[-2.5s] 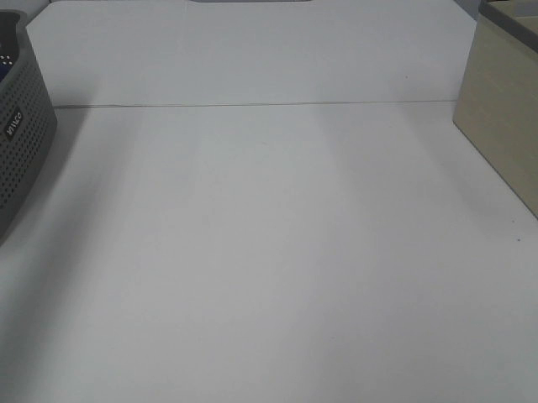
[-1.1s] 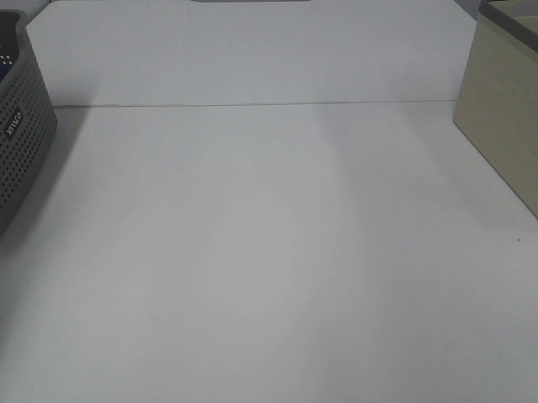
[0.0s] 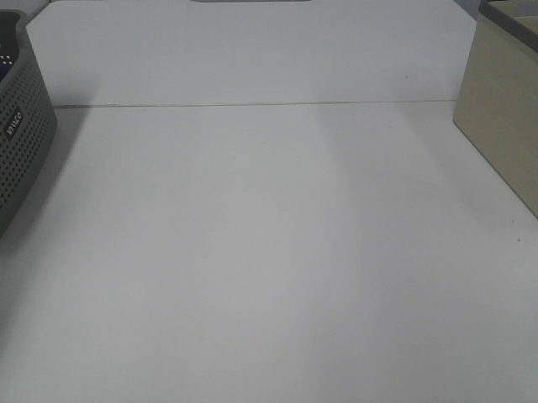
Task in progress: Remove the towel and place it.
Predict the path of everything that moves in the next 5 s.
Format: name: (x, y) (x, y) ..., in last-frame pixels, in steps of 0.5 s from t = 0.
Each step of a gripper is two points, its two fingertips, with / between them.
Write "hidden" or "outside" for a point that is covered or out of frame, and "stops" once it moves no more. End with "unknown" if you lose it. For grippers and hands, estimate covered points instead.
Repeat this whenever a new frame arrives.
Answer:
blue towel: (3, 72) (4, 70) (3, 71) hidden (92, 55) (84, 60) (93, 66) (100, 68) (94, 70) (92, 71) (100, 74)
right gripper: outside outside outside outside (473, 211)/(523, 144) (398, 170)/(429, 115) (300, 142)/(319, 93) (234, 110)/(250, 65) (182, 89)/(198, 45) (148, 107)/(169, 54) (149, 122)/(171, 78)

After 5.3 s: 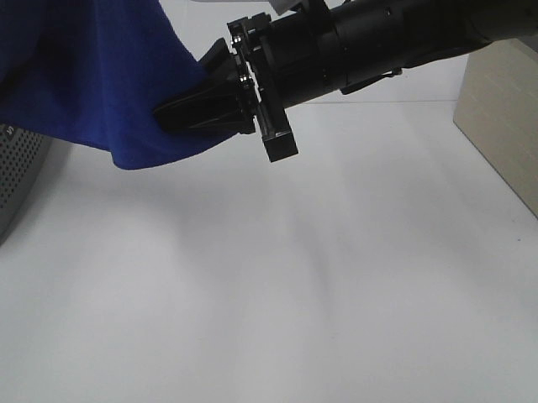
blue towel: (103, 76) (105, 76) (116, 61) (100, 33) (209, 58) (250, 59) (250, 49) (248, 42) (245, 43) (241, 43) (241, 48)
right gripper: (155, 118)/(172, 91) (158, 120)/(170, 105) (203, 86)/(207, 78) outside outside outside outside outside outside outside outside

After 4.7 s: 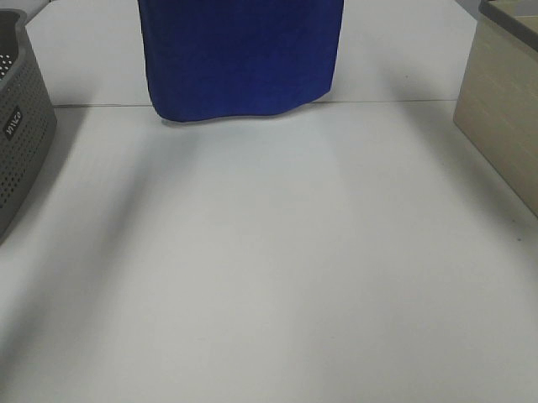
blue towel: (240, 44) (242, 49) (242, 55) (228, 58) (206, 63) (198, 73) (208, 85) (217, 101) (224, 167) (231, 233) (232, 279)
right gripper: outside outside outside outside outside outside outside (384, 25)/(390, 20) (406, 150)/(412, 144) (429, 274)/(434, 268) (439, 366)/(444, 361)

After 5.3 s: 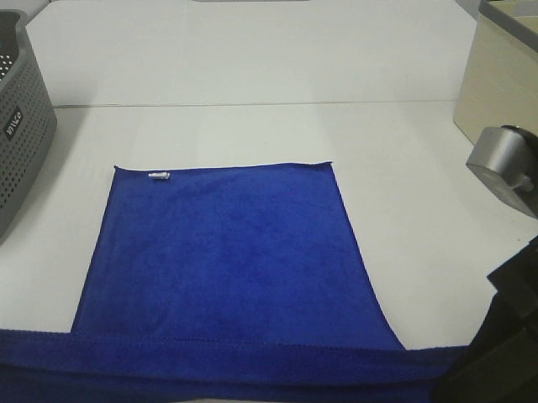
left gripper: outside outside outside outside outside outside outside outside outside (10, 390)/(67, 400) (34, 251)/(85, 256)
right gripper: (434, 395)/(439, 390) outside outside outside outside outside outside outside outside (381, 395)/(431, 397) (384, 212)/(429, 227)

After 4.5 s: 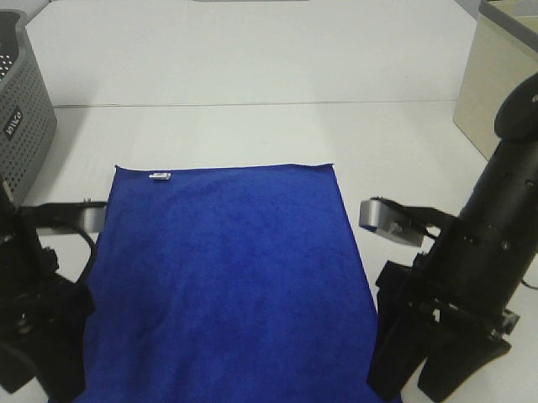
left gripper: (10, 390)/(67, 400) (35, 241)/(87, 246) (61, 170)/(107, 171) (74, 173)/(116, 170) (77, 181)/(116, 176) (80, 187)/(116, 183) (83, 185)/(119, 181) (85, 186)/(120, 181) (82, 189)/(123, 185) (85, 191)/(128, 184) (110, 187)/(153, 183)
right gripper: (381, 395)/(431, 397) (384, 200)/(429, 215) (374, 106)/(413, 125) (361, 122)/(395, 137) (353, 145)/(387, 154) (345, 162)/(380, 164) (340, 174)/(376, 177) (333, 172)/(368, 177) (332, 173)/(366, 179) (330, 173)/(364, 180) (301, 175)/(336, 180)

